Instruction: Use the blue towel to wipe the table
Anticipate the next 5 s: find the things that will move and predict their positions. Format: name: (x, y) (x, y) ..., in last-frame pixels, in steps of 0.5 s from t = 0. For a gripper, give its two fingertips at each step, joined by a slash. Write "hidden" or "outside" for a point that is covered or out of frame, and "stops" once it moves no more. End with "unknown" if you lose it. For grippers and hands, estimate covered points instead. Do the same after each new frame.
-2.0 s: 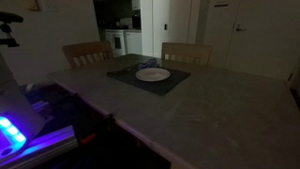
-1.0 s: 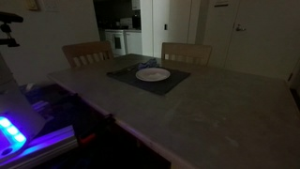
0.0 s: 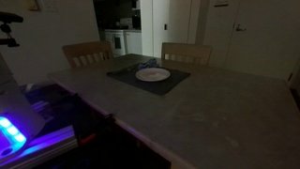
gripper: (135, 8)/(119, 5) (149, 22)/(132, 20) (151, 25)/(135, 23) (149, 29)/(134, 26) (155, 43)/(142, 40) (156, 52)/(144, 48) (154, 57)/(143, 54) (153, 60)/(142, 57) (153, 65)/(143, 61) (156, 66)/(145, 62) (154, 66)/(147, 64)

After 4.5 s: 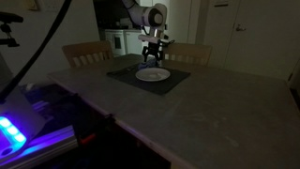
blue towel: (149, 65) (149, 65) (149, 65) (149, 65) (148, 64) (148, 62) (149, 58) (147, 62) (147, 66) (146, 69) (146, 72)
gripper: (156, 66)/(145, 62) (154, 66)/(147, 64) (150, 66)/(148, 66) (149, 66)/(148, 66) (148, 64)/(147, 64) (149, 61)/(147, 61) (150, 55)/(149, 55) (150, 58)/(148, 57) (150, 66)/(149, 65) (150, 68)/(149, 68) (148, 72)/(147, 71)

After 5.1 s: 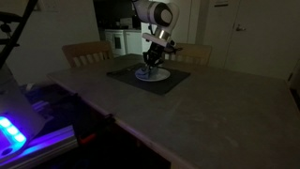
blue towel: (146, 73) (147, 73) (148, 74) (148, 74) (147, 74) (145, 74) (147, 74) (151, 74) (157, 73) (152, 72) (143, 74)
gripper: (148, 72)/(147, 72) (146, 75)/(144, 74) (151, 79)/(149, 78) (156, 76)/(155, 76) (157, 74)/(156, 74) (151, 75)/(150, 74) (150, 77)/(149, 77) (155, 78)/(154, 77) (161, 76)/(160, 75) (156, 74)/(155, 73) (147, 78)/(146, 77)

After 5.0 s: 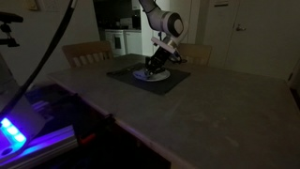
blue towel: (143, 74) (153, 75) (157, 72) (149, 73) (147, 74) (155, 73) (159, 69) (156, 62) (150, 62) (147, 65) (146, 66)
gripper: (147, 78)/(146, 77) (157, 79)/(156, 78) (161, 74)/(160, 74) (149, 75)/(148, 74) (151, 79)/(150, 78) (161, 76)/(160, 75) (163, 68)/(162, 68) (158, 60)/(157, 59) (150, 60)/(149, 60) (148, 64)/(147, 64) (148, 66)/(147, 66)

